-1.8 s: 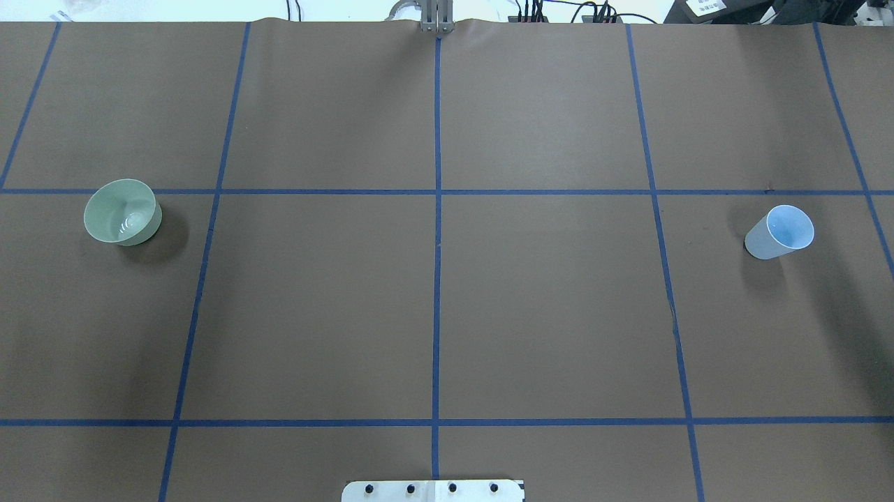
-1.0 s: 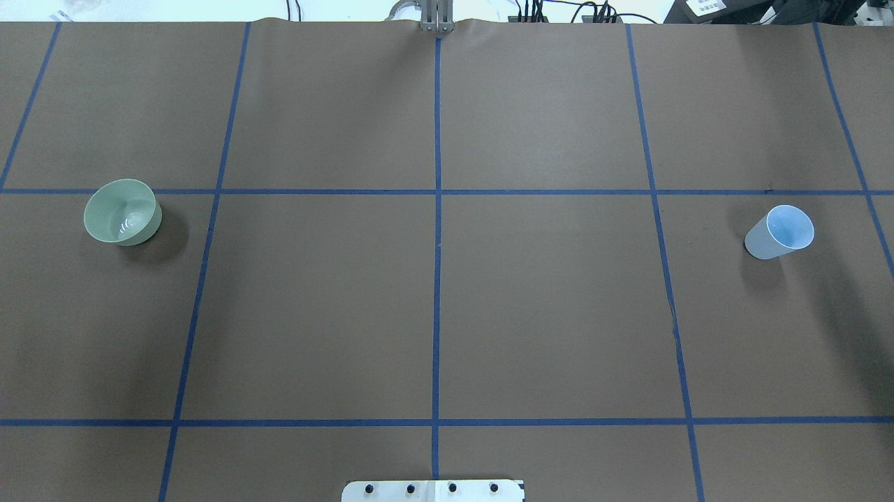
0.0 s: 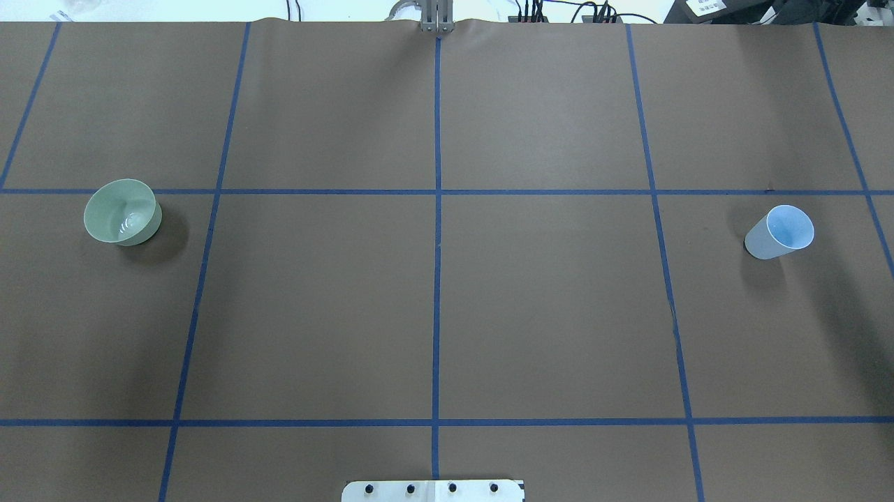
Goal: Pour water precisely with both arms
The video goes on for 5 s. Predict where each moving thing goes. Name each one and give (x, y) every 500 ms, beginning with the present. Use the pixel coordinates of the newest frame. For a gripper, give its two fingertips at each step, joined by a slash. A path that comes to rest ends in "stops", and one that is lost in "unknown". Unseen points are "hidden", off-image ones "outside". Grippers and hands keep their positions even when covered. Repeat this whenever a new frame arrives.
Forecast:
pale green bowl: (123, 212) (123, 212) (123, 212) (123, 212) (123, 212) (123, 212) (126, 209) (151, 195) (240, 175) (343, 190) (416, 221)
robot's left gripper: outside outside outside outside/(39, 186) (38, 207)/(88, 200) (58, 209)/(105, 203) (82, 211)/(96, 209) (113, 195)/(114, 195) (184, 166)/(185, 166) (316, 194)/(317, 193) (385, 229)/(386, 229)

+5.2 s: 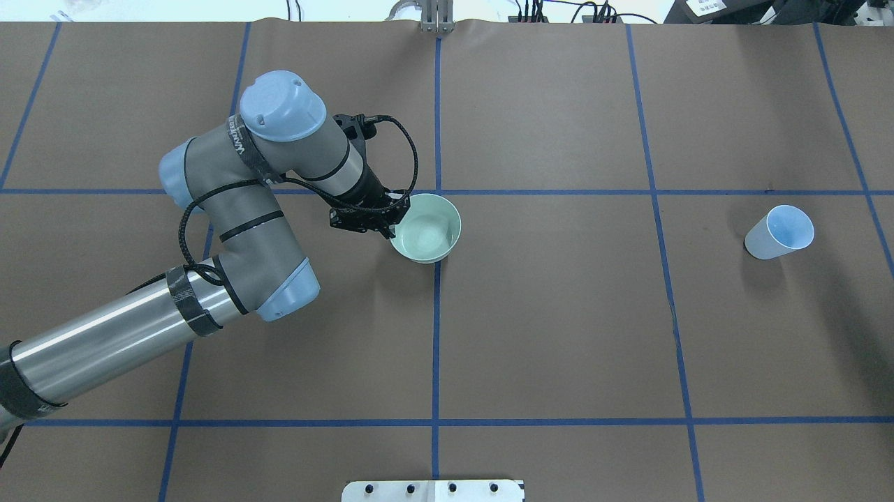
pale green bowl: (426, 229) (429, 231) (430, 236) (432, 241) stops
robot's left gripper: (389, 233)/(390, 232) (393, 237)/(394, 236) (394, 240)/(395, 240) (395, 245)/(396, 244) (394, 248)/(403, 246) (375, 237)/(423, 225) (331, 228)/(381, 213) (319, 225)/(368, 209) stops
robot's right gripper: outside outside outside outside outside outside (831, 211)/(873, 197) (806, 237)/(839, 211) (822, 233)/(858, 208) (807, 248)/(839, 224) (803, 256)/(834, 231)

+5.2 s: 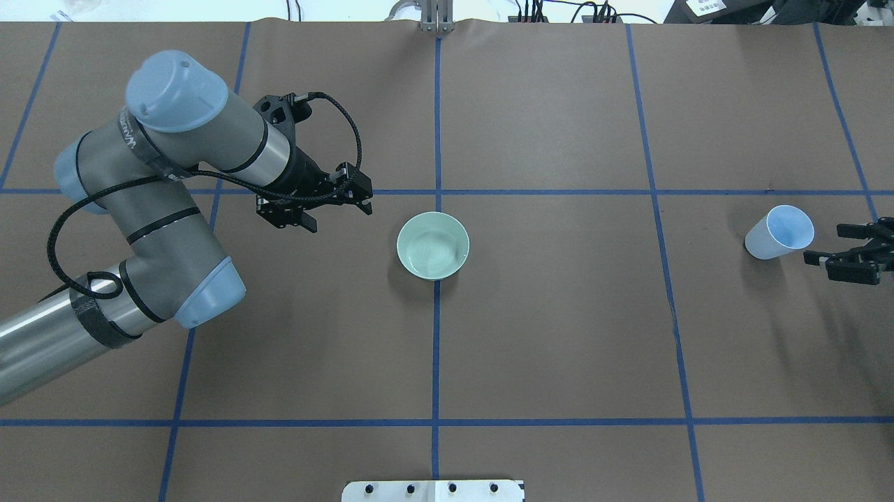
light blue cup: (779, 231) (779, 231) (779, 231) (779, 231) (779, 231) (779, 231) (772, 225) (759, 214) (737, 198) (646, 165) (552, 191)
robot's left gripper: (317, 227)/(367, 211) (317, 228)/(367, 212) (311, 225)/(361, 209) (309, 227)/(359, 211) (309, 227)/(359, 211) (308, 225)/(358, 209) (308, 224)/(358, 207) (309, 223)/(359, 207) (306, 209)/(356, 192) (288, 189)/(338, 169) (258, 172)/(307, 150)
robot's right gripper: (799, 257)/(830, 232) (784, 259)/(817, 234) (785, 263)/(817, 238) (783, 261)/(816, 236) (769, 257)/(802, 231) (761, 251)/(794, 226) (757, 244)/(790, 219) (747, 232)/(772, 213) (704, 195)/(729, 178) (621, 166)/(650, 148) (530, 206)/(561, 185)

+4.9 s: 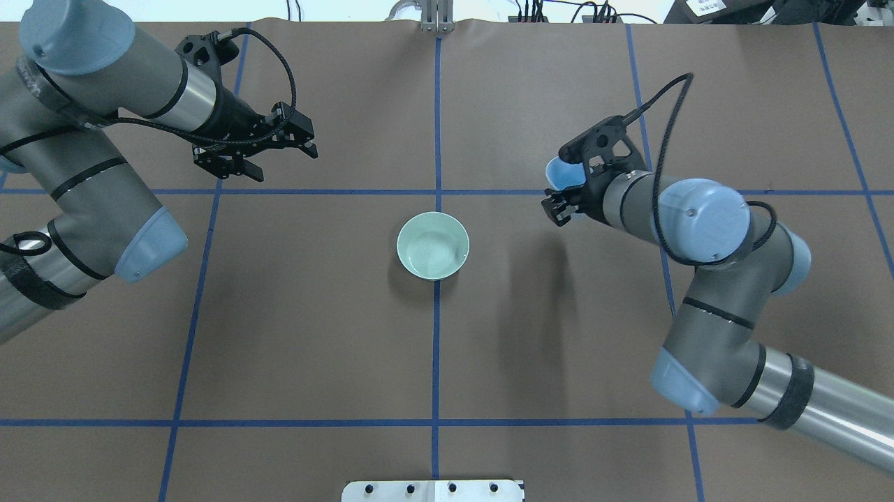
light blue cup: (567, 184) (508, 213) (492, 223) (491, 227) (487, 228) (486, 229) (488, 231) (487, 231) (483, 229) (479, 228) (488, 234)
robot's left gripper: (263, 174)/(312, 153) (245, 165)/(294, 143) (244, 169)/(292, 146) (244, 172)/(292, 150) (245, 172)/(293, 150) (248, 171)/(296, 148) (249, 171)/(297, 148) (248, 172)/(296, 149) (246, 174)/(294, 151) (247, 173)/(295, 150) (254, 169)/(301, 146)
robot's right gripper: (548, 195)/(580, 174) (491, 227)/(522, 203) (476, 239)/(504, 210) (470, 246)/(492, 215) (471, 242)/(487, 208) (471, 243)/(483, 207) (476, 245)/(486, 209) (479, 246)/(487, 209) (480, 244)/(486, 207) (471, 243)/(476, 206) (470, 246)/(489, 213)

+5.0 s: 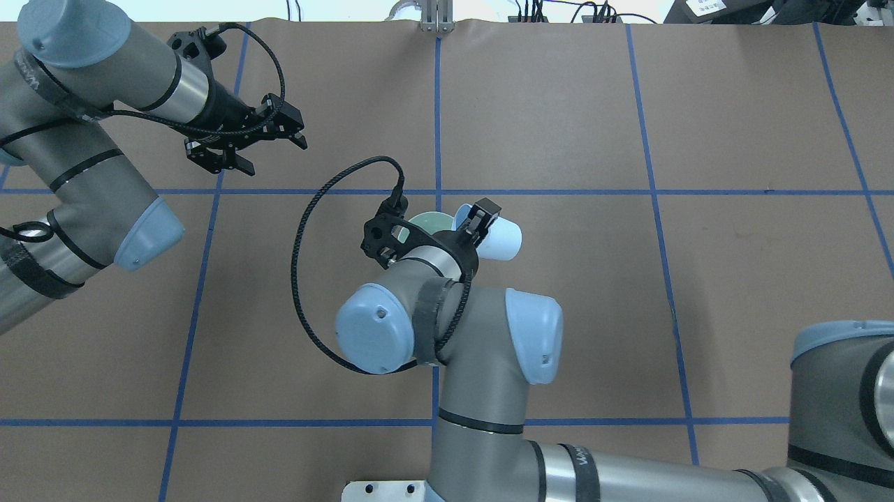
light blue cup: (489, 234) (510, 223) (610, 186) (708, 191) (774, 202) (790, 200) (790, 203) (788, 205) stops
robot's left gripper: (254, 169)/(302, 145) (259, 166)/(307, 142) (264, 162)/(312, 138) (267, 160)/(315, 136) stops
robot's right gripper: (471, 246)/(491, 214) (492, 232)/(528, 213) (584, 188)/(625, 178) (683, 187)/(724, 187) (755, 196)/(793, 200) (770, 194)/(807, 201) (770, 198)/(807, 205) (768, 199)/(804, 205) (765, 197)/(811, 207) stops

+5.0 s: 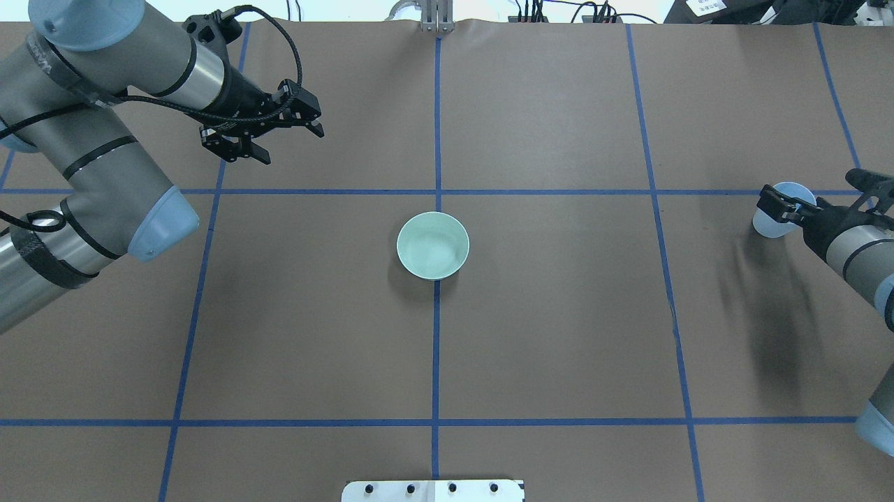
pale green bowl: (433, 245) (433, 245) (433, 245) (433, 245) (433, 245) (433, 237) (392, 220) (256, 222) (146, 244) (85, 246) (67, 249)
robot's left gripper: (270, 158)/(318, 133) (280, 171)/(329, 147) (330, 225)/(378, 204) (367, 250)/(413, 233) (379, 260)/(415, 247) (397, 257)/(402, 256) (375, 223)/(377, 223) (228, 229)/(229, 229) (106, 250)/(107, 250) (47, 249)/(48, 249) outside/(27, 241)
robot's right gripper: (767, 191)/(816, 202) (774, 191)/(825, 201) (796, 173)/(851, 177) (845, 136)/outside outside outside outside stops

